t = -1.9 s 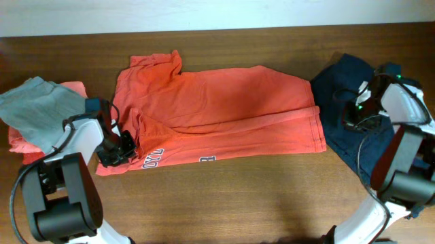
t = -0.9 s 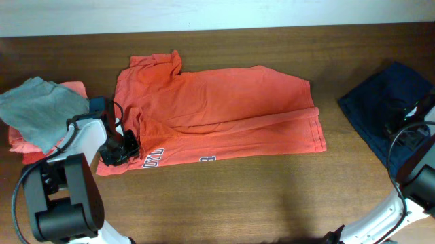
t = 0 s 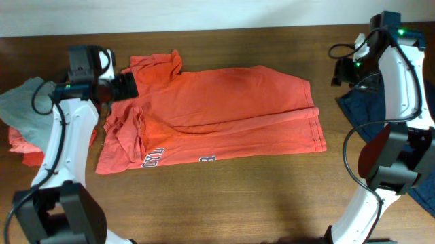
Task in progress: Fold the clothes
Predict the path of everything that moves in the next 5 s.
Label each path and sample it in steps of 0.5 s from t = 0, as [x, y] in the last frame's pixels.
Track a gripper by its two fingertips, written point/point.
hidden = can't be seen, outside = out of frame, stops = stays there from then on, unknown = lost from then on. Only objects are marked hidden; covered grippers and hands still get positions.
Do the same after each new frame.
red-orange T-shirt: [211, 115] [211, 115] [211, 114] [211, 112] [213, 114] [214, 115] [214, 115] [216, 121] [217, 131] [217, 135] [217, 136]
robot's left gripper: [108, 89]/[134, 83] [118, 64]/[141, 62] [130, 68]/[145, 67] [142, 53]/[143, 53] [145, 87]/[145, 86] [147, 89]/[148, 89] [146, 90]/[147, 89] [144, 93]/[145, 92] [141, 117]/[142, 116] [142, 119]/[144, 119] [147, 144]/[148, 144]
robot's right gripper: [332, 84]/[353, 89] [328, 89]/[349, 94] [328, 92]/[349, 97] [327, 87]/[347, 91] [302, 64]/[321, 64] [273, 72]/[290, 70] [285, 79]/[285, 79] [310, 84]/[310, 84] [316, 103]/[321, 102] [321, 103]/[329, 103] [334, 97]/[357, 100]

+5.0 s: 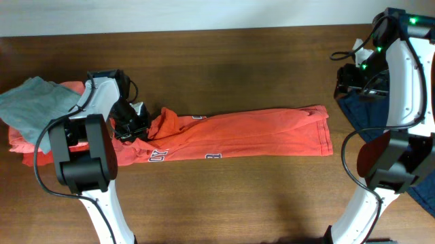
red-orange T-shirt: [217, 136] [217, 136] [217, 136] [217, 136] [217, 136] [217, 136] [217, 136] [217, 136] [217, 136] [218, 133] [219, 124]
robot's left gripper: [147, 144]/[148, 144] [147, 143]/[148, 143] [147, 143]/[148, 143] [147, 143]/[148, 143] [147, 143]/[148, 143] [147, 143]/[148, 143] [147, 143]/[148, 143] [147, 143]/[148, 143] [147, 143]/[148, 143] [138, 110]/[140, 110] [134, 91]/[136, 90]
robot's right gripper: [334, 97]/[357, 100] [317, 96]/[336, 99] [299, 115]/[306, 115] [302, 137]/[321, 136] [308, 116]/[324, 114] [303, 128]/[317, 128] [304, 125]/[314, 125] [303, 118]/[314, 118] [306, 119]/[306, 119] [323, 94]/[323, 94] [329, 81]/[329, 81]

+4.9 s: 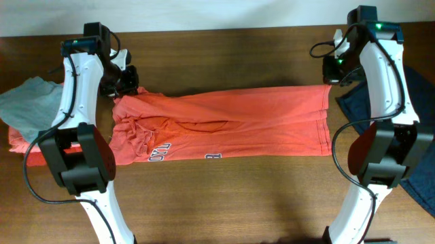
robot's left gripper: [135, 94]/[137, 93] [131, 77]/[137, 75] [127, 67]/[137, 65] [140, 87]/[150, 84] [145, 90]/[155, 86] [153, 87]/[153, 87] [142, 49]/[143, 49] [132, 89]/[132, 89] [130, 105]/[130, 105] [126, 122]/[134, 121] [126, 126]/[133, 124]
robot's right gripper: [329, 83]/[329, 83] [329, 75]/[330, 75] [329, 81]/[329, 81] [329, 82]/[329, 82] [329, 82]/[329, 82] [329, 82]/[329, 82] [329, 81]/[329, 81] [333, 94]/[333, 94] [334, 111]/[334, 111] [336, 111]/[336, 111] [334, 116]/[339, 116]

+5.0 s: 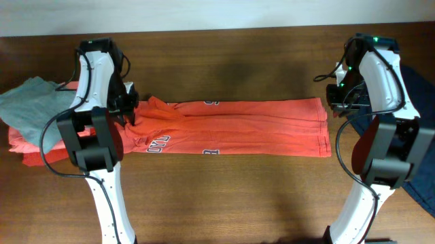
robot's left gripper: [126, 126]/[133, 124] [126, 132]/[133, 131] [120, 116]/[128, 115] [115, 101]/[132, 100] [126, 110]/[127, 110] [180, 113]/[180, 113] [192, 124]/[192, 124] [203, 123]/[213, 133] [178, 112]/[194, 121] [183, 116]/[197, 123] [193, 118]/[193, 118]
robot's right gripper: [334, 116]/[339, 116] [324, 126]/[329, 126] [320, 131]/[324, 131] stops

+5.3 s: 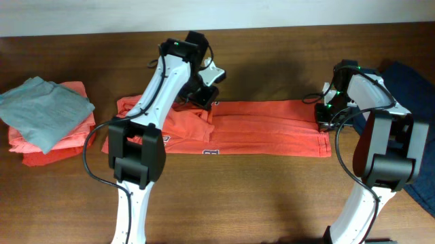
red-orange T-shirt: [220, 127] [220, 127] [220, 128] [220, 128] [220, 129] [220, 129] [220, 130] [220, 131] [219, 131] [219, 131] [252, 130]
robot's left gripper: [209, 109]/[210, 109] [202, 111]/[210, 115] [174, 105]/[182, 108] [170, 132]/[175, 133] [172, 130]/[180, 131] [186, 115]/[190, 115] [206, 119]/[211, 119] [185, 99]/[198, 101] [140, 100]/[154, 99] [140, 103]/[154, 102] [140, 105]/[154, 104]
robot's right gripper: [319, 131]/[323, 131] [320, 131]/[324, 131] [319, 133]/[324, 133] [319, 134]/[324, 134] [319, 134]/[324, 135] [319, 134]/[324, 135] [319, 135]/[324, 136] [324, 127]/[340, 132] [314, 128]/[329, 134] [313, 135]/[314, 136] [337, 119]/[338, 119]

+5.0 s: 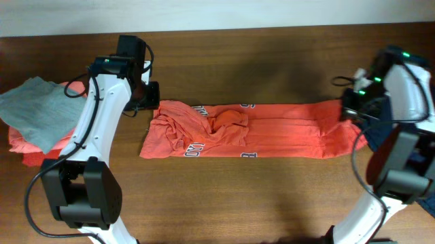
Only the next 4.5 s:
red-orange T-shirt: [252, 130] [240, 130] [228, 131] [223, 131] [223, 131] [223, 131] [224, 130] [224, 131] [174, 128] [192, 124]
robot's left gripper: [140, 105]/[154, 104] [141, 106]/[155, 105] [141, 107]/[156, 106] [141, 107]/[156, 106] [141, 109]/[156, 108] [145, 114]/[166, 112] [153, 124]/[173, 123] [165, 128]/[165, 128] [112, 121]/[113, 120] [189, 103]/[190, 103]
robot's right gripper: [337, 119]/[338, 119] [265, 122]/[265, 122] [243, 120]/[254, 117] [269, 122]/[278, 121] [241, 133]/[250, 131] [269, 112]/[278, 111] [296, 109]/[306, 109] stops

